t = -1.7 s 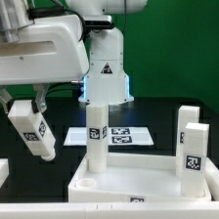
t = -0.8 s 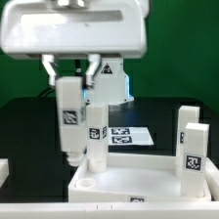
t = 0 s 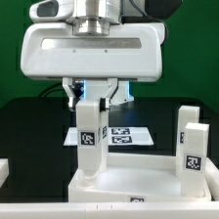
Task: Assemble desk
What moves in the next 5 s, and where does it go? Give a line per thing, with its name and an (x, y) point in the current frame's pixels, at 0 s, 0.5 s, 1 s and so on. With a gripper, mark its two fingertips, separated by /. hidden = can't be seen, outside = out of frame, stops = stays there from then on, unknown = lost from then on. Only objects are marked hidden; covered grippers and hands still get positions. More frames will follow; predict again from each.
white desk leg: (89, 141) (87, 146) (86, 150) (84, 152) (82, 151) (80, 151) (81, 150) (84, 151) (90, 152) (94, 154) (93, 154)
white desk top with attached legs: (141, 169) (140, 169) (139, 169) (139, 169) (139, 169) (139, 169) (139, 169) (139, 169) (140, 167) (138, 164) (138, 164)
gripper: (79, 112)/(99, 112) (76, 114)/(95, 115) (76, 120)/(95, 121) (68, 124)/(103, 126) (64, 113)/(108, 113) (58, 120)/(100, 119) (63, 121)/(97, 121) (74, 120)/(89, 122) (87, 123)/(92, 128) (90, 123)/(94, 130) (83, 126)/(115, 130)

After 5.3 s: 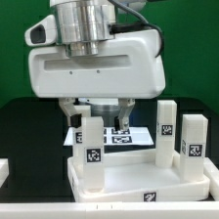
white desk leg: (93, 154) (93, 154) (98, 157) (100, 158) (100, 158) (100, 159) (101, 159) (101, 159) (97, 158) (89, 158) (87, 157)
white desk top with attached legs: (138, 164) (138, 164) (139, 164) (139, 164) (139, 164) (139, 164) (138, 164) (137, 163) (142, 165) (142, 167) (140, 167)
gripper: (77, 127)/(118, 129) (76, 131)/(119, 130) (90, 128)/(104, 131) (101, 131)/(105, 135) (95, 133)/(121, 136) (87, 134)/(128, 135) (83, 135)/(120, 132) (91, 133)/(109, 133) (91, 132)/(99, 134) (86, 130)/(110, 134) (76, 134)/(119, 134)

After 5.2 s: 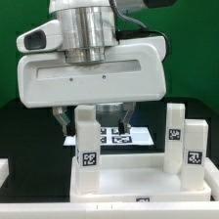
white desk leg: (88, 157) (88, 157) (89, 158) (91, 158) (93, 159) (93, 159) (93, 159) (93, 159) (93, 159) stops
white desk top with attached legs: (140, 167) (141, 167) (143, 167) (146, 168) (150, 168) (149, 170) (148, 171) (148, 171) (149, 169) stops
gripper: (74, 135)/(118, 133) (69, 137)/(107, 132) (77, 134)/(96, 134) (80, 133)/(91, 135) (90, 134)/(91, 138) (95, 134)/(93, 140) (85, 137)/(107, 142) (77, 139)/(119, 140) (83, 140)/(109, 140) (95, 137)/(103, 140) (100, 136)/(102, 140)

